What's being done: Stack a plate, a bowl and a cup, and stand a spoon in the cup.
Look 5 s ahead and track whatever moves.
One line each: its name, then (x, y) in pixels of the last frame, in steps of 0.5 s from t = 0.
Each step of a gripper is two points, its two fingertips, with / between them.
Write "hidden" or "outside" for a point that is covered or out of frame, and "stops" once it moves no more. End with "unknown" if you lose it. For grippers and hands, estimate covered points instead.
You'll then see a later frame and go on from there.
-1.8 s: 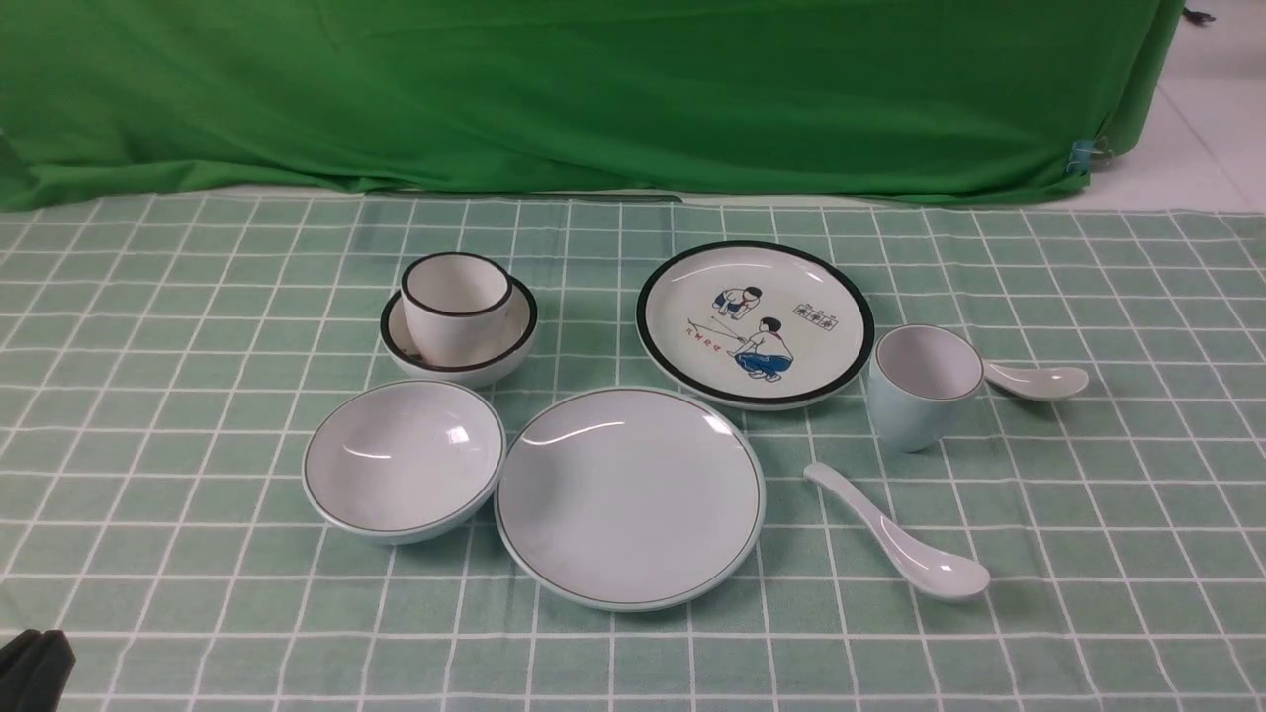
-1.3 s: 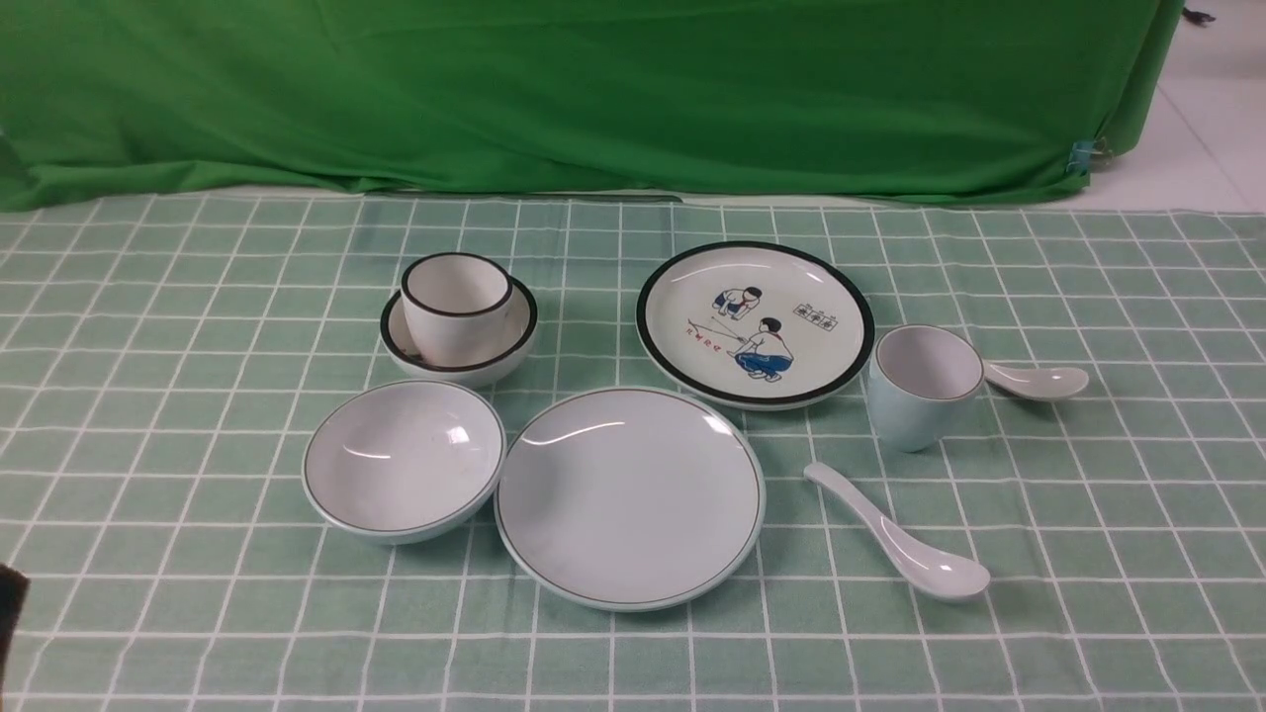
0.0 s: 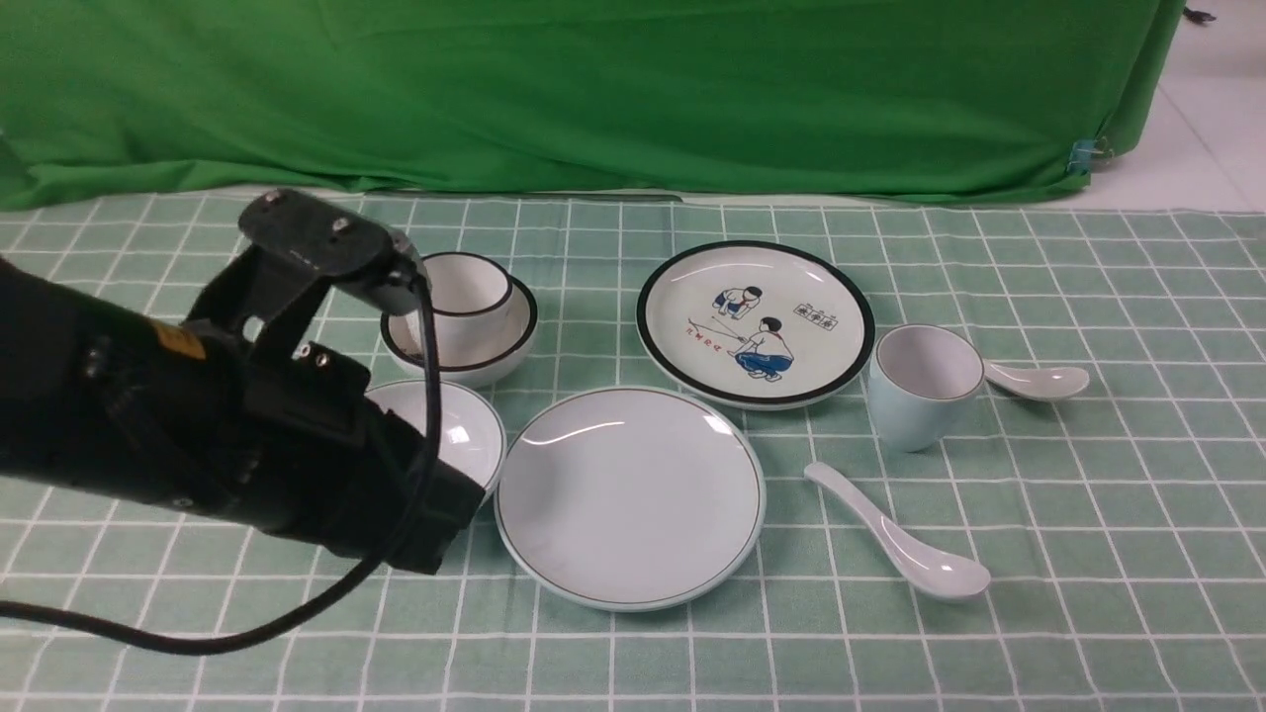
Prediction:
pale blue bowl: (403, 461) (403, 461) (403, 461) (508, 457) (612, 454) (637, 463) (642, 475) (648, 488) stops
pale blue cup: (924, 386) (924, 386) (924, 386) (924, 386) (924, 386) (924, 386) (924, 386) (924, 386) (853, 406) (765, 432) (676, 458)
robot's left gripper: (464, 505)/(466, 507) (432, 498)/(445, 514) (423, 490)/(451, 548) (428, 521)/(431, 526) (645, 514)/(647, 519) (670, 554)/(672, 563) (684, 487)/(709, 568) (513, 425)/(515, 428) (361, 525)/(362, 527) stops
robot's right gripper: outside outside (1218, 574)/(1239, 562) (1211, 587)/(1232, 574) (1211, 587)/(1234, 572) (1210, 614)/(1233, 598) (1099, 581)/(1165, 538) (899, 383)/(945, 347) (867, 411)/(901, 390) (769, 380)/(778, 374) (618, 483)/(627, 475)

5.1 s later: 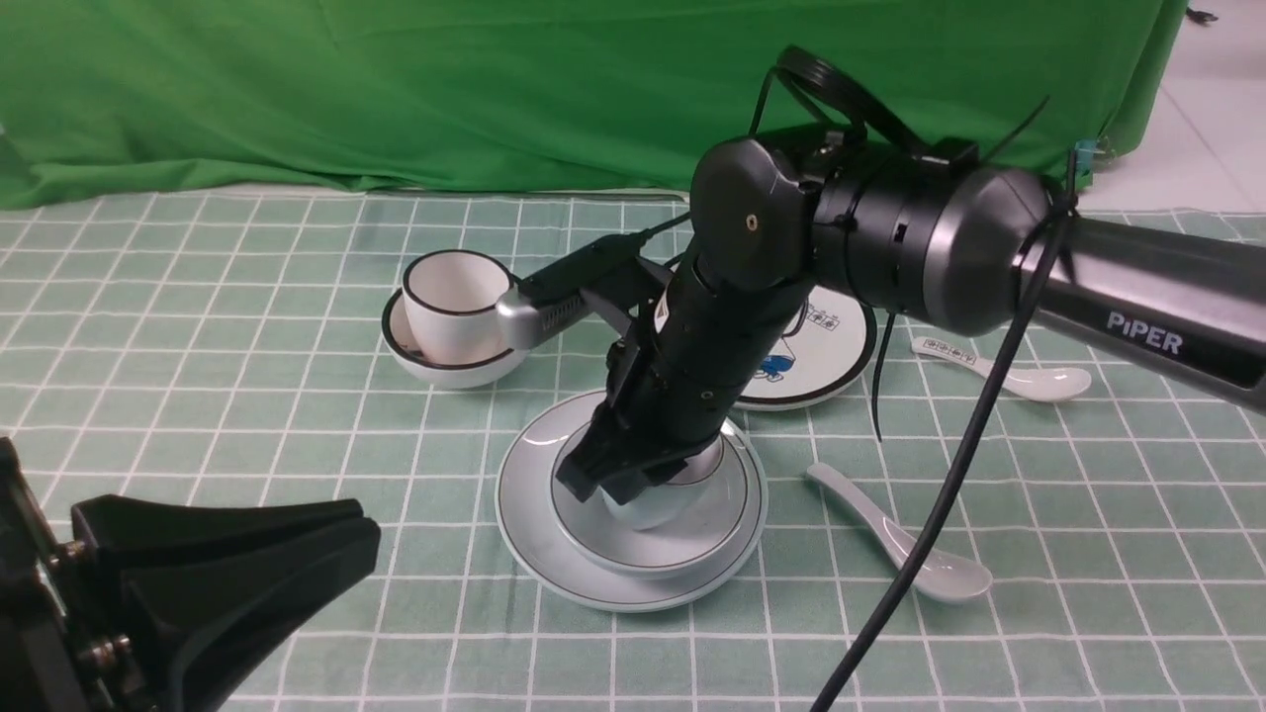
plain pale ceramic spoon: (902, 536) (902, 536) (902, 536) (902, 536) (902, 536) (886, 505) (847, 427) (807, 349) (742, 320) (638, 363) (632, 395)
robot's right gripper: (612, 476)/(621, 468) (590, 487)/(641, 448) (744, 290)/(782, 249) (963, 427)/(999, 403) (826, 488)/(865, 457) (819, 517)/(857, 487) (849, 530)/(864, 518) (844, 306)/(868, 295) (688, 264)/(713, 253) (601, 320)/(623, 307) (598, 381)/(634, 359)

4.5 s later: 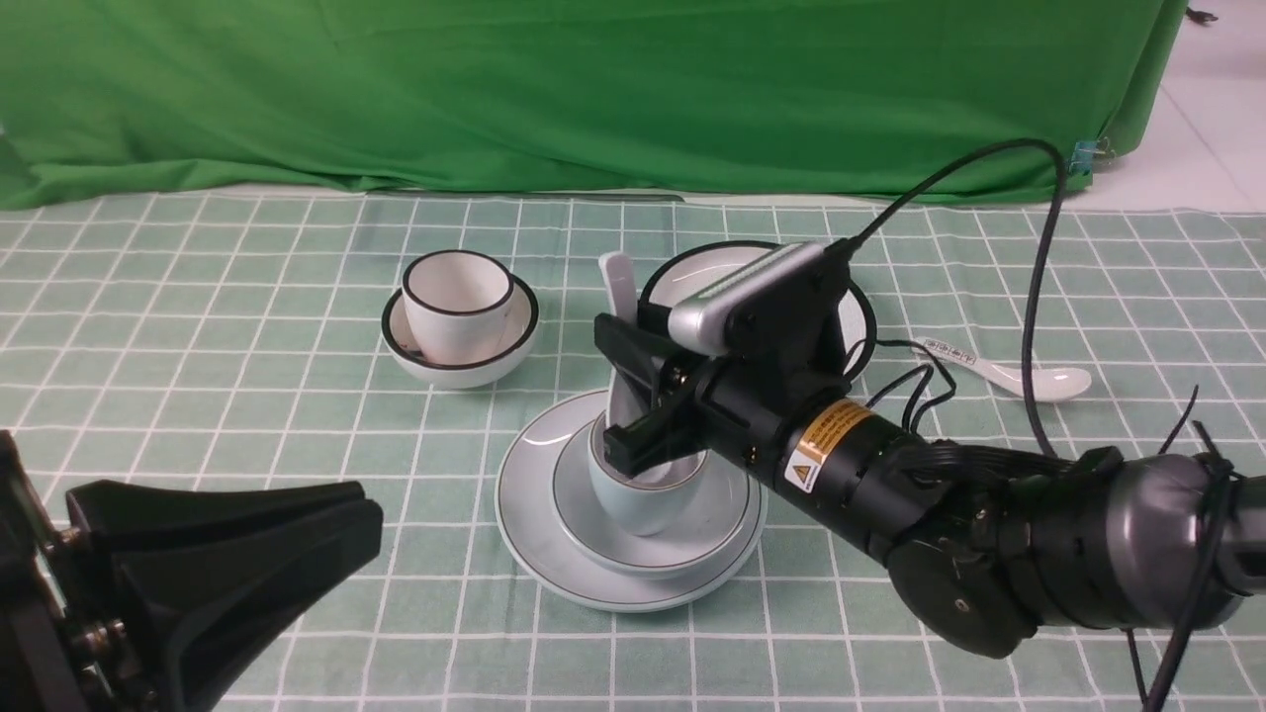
plain pale ceramic spoon: (631, 366) (632, 397) (633, 407) stops
robot's left gripper: (368, 516)/(370, 518) (368, 517)/(370, 519) (368, 511)/(370, 513) (235, 562)/(237, 564) (316, 680)/(317, 682) outside outside outside outside (84, 650)/(87, 651) (73, 653)/(76, 653)
robot's right gripper: (601, 325)/(622, 312) (597, 382)/(637, 357) (632, 328)/(697, 292) (1029, 464)/(1038, 457) (1194, 582)/(1209, 568) outside outside outside outside stops

